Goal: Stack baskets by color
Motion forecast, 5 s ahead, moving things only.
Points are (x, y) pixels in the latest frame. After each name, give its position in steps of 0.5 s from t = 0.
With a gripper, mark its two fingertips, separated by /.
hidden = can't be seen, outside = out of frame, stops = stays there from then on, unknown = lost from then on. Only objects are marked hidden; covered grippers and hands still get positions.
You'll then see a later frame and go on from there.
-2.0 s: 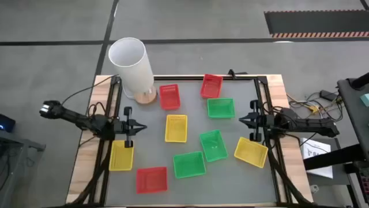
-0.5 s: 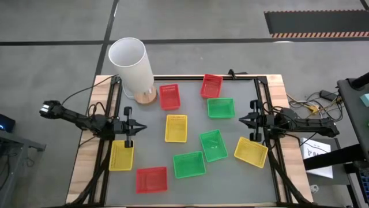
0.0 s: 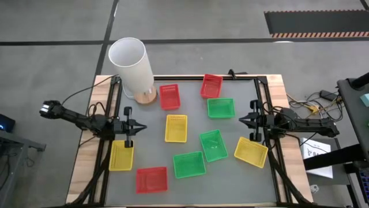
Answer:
robot's left gripper: (148, 128)/(148, 128) (148, 128)/(148, 128) (148, 128)/(148, 128) (146, 127)/(146, 127) (136, 120)/(136, 120) (138, 119)/(138, 119) (135, 115)/(135, 115) (141, 118)/(141, 118) stops
robot's right gripper: (235, 121)/(235, 121) (235, 121)/(235, 121) (235, 121)/(235, 121) (235, 121)/(235, 121) (235, 121)/(235, 121) (236, 113)/(236, 113) (230, 119)/(230, 119) (219, 122)/(219, 122) (207, 135)/(207, 135) (211, 143)/(211, 142) (204, 148)/(207, 144)

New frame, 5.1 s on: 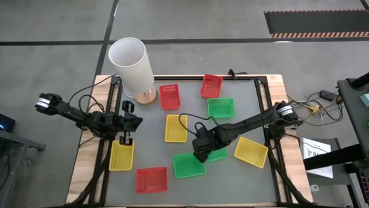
green plastic basket: (213, 146) (213, 146) (213, 146) (214, 146) (214, 146) (215, 145) (216, 142) (219, 140) (214, 129) (216, 110) (222, 105)
robot's right gripper: (203, 148)/(207, 144) (200, 147)/(203, 144) (200, 144)/(204, 141) (201, 143)/(204, 141) (201, 142)/(204, 140) (202, 142)/(204, 140) (202, 142)/(203, 142) (207, 145)/(207, 144) (208, 141)/(208, 141) (211, 120)/(211, 120) (217, 114)/(217, 114)

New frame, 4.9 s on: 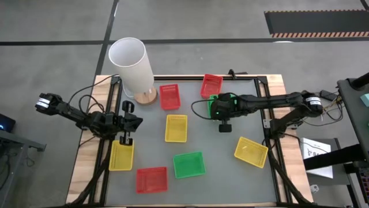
robot's left gripper: (143, 119)/(143, 119) (142, 119)/(142, 119) (142, 119)/(142, 119) (143, 119)/(143, 119) (162, 125)/(162, 125) (192, 127)/(192, 127) (203, 109)/(203, 109) (211, 114)/(211, 114) (213, 122)/(213, 122) stops
robot's right gripper: (217, 114)/(217, 114) (214, 114)/(214, 114) (216, 115)/(216, 112) (208, 130)/(208, 130) (217, 144)/(217, 144) (227, 140)/(227, 140) (230, 132)/(230, 132) (233, 131)/(233, 131) (237, 131)/(237, 131) stops

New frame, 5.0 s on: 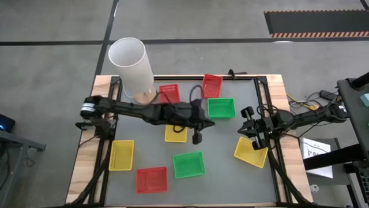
robot's left gripper: (214, 123)/(214, 123) (215, 116)/(215, 116) (207, 106)/(207, 106) (206, 102)/(206, 102) (205, 95)/(205, 96) (204, 94)/(205, 97) (205, 93)/(206, 96) (205, 114)/(205, 117) (195, 135)/(195, 138) (179, 124)/(179, 128) (174, 120)/(174, 123)
robot's right gripper: (237, 132)/(237, 132) (236, 131)/(236, 131) (236, 131)/(236, 131) (236, 131)/(236, 131) (234, 131)/(234, 131) (234, 131)/(234, 131) (234, 131)/(234, 131) (228, 123)/(228, 123) (219, 120)/(219, 120) (211, 116)/(212, 113) (211, 119)/(213, 114)

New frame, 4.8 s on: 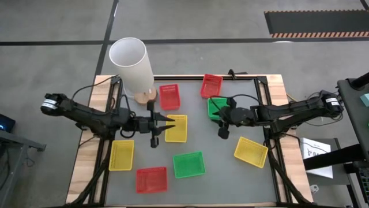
red plastic basket: (212, 86) (212, 86) (212, 86) (212, 86) (212, 86) (209, 85) (197, 81) (178, 85) (172, 91) (172, 95) (172, 95)
robot's left gripper: (175, 121)/(175, 125) (166, 108)/(167, 111) (152, 105)/(153, 109) (148, 104)/(150, 108) (148, 104)/(150, 108) (148, 104)/(149, 107) (147, 104)/(149, 107) (147, 103)/(148, 106) (147, 103)/(148, 106) (147, 103)/(148, 106) (151, 105)/(153, 108)
robot's right gripper: (211, 120)/(212, 114) (205, 114)/(207, 110) (201, 100)/(204, 96) (202, 97)/(204, 93) (202, 97)/(203, 93) (202, 92)/(202, 92) (191, 91)/(191, 91) (172, 96)/(172, 95) (168, 101)/(168, 101) (169, 102)/(169, 98) (186, 115)/(186, 113)

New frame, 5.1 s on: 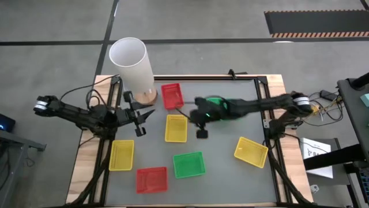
yellow plastic basket: (176, 128) (176, 128) (176, 128) (176, 128) (176, 128) (176, 127) (177, 128) (156, 140) (132, 149) (120, 151) (120, 151)
robot's left gripper: (154, 105)/(155, 109) (174, 120)/(175, 123) (177, 137)/(177, 140) (173, 138)/(173, 143) (180, 137)/(180, 144) (180, 139)/(180, 140) (180, 140)/(180, 140) (163, 152)/(163, 152) (133, 165)/(133, 165) (124, 166)/(124, 166) (124, 167)/(124, 167)
robot's right gripper: (188, 121)/(188, 120) (202, 132)/(202, 132) (212, 130)/(212, 130) (217, 133)/(217, 133) (217, 133)/(217, 133) (216, 133)/(216, 133) stops

